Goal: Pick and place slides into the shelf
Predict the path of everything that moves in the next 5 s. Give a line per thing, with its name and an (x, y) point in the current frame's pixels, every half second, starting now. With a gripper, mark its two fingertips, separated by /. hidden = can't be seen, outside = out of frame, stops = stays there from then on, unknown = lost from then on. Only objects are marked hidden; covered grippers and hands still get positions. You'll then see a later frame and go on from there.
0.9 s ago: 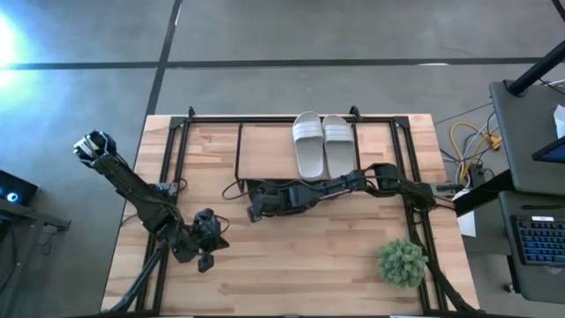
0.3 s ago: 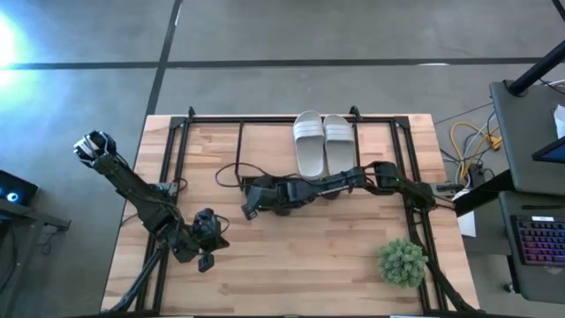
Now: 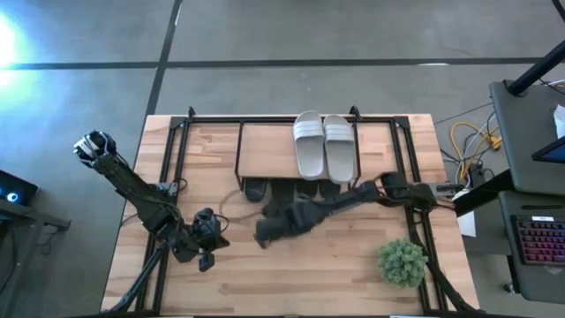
black slide sandal: (282, 187) (282, 185) (280, 174) stops
robot's left gripper: (229, 244)/(229, 245) (230, 242)/(230, 242) (229, 242)/(229, 242) (243, 232)/(243, 232) (237, 202)/(237, 202) (272, 177)/(272, 177) (250, 161)/(250, 161) (240, 174)/(240, 174) (228, 175)/(228, 175) (225, 175)/(225, 175) (223, 177)/(223, 177)
robot's right gripper: (268, 222)/(268, 222) (289, 212)/(289, 212) (283, 210)/(283, 210) (300, 232)/(300, 232) (343, 222)/(343, 222) (339, 228)/(339, 228) (379, 193)/(379, 193) (372, 186)/(372, 186) (373, 197)/(373, 197) (370, 204)/(370, 204) (365, 203)/(365, 203)

